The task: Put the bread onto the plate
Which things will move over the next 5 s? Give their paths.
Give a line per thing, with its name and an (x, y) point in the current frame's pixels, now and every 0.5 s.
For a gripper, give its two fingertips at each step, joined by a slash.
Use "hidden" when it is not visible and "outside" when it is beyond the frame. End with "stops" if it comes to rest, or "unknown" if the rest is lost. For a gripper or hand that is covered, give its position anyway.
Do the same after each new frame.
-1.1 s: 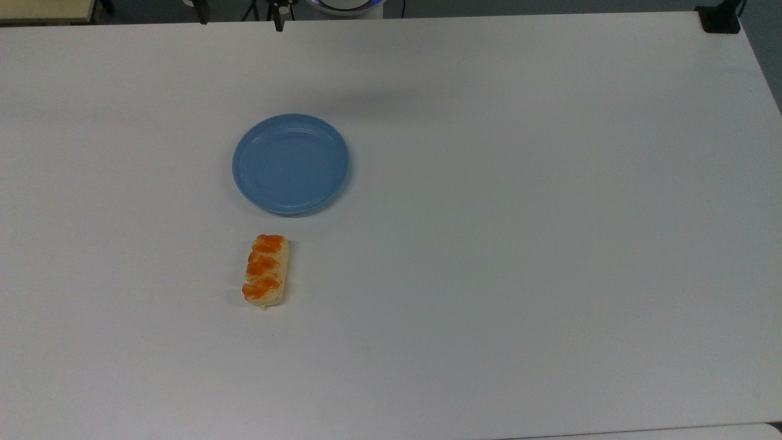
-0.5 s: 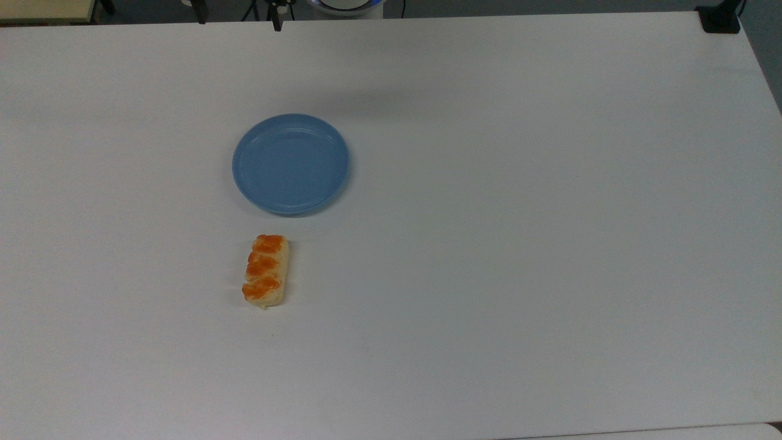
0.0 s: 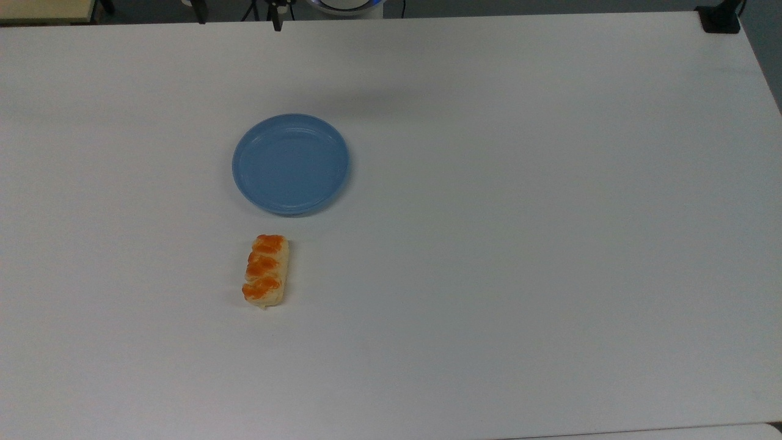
golden bread loaf: (266, 270) (266, 270) (266, 270) (266, 270) (266, 270) (261, 267) (261, 229) (278, 146) (290, 150) (296, 164) (302, 161)
gripper: (207, 20)/(274, 25) (195, 49)/(264, 56) (192, 155)/(256, 165) (217, 230)/(274, 242) (239, 251)/(293, 264) (253, 264)/(277, 271) (247, 213)/(263, 219) (270, 129)/(288, 133) (288, 148)/(305, 150) (282, 156)/(311, 160) (269, 151)/(320, 160)

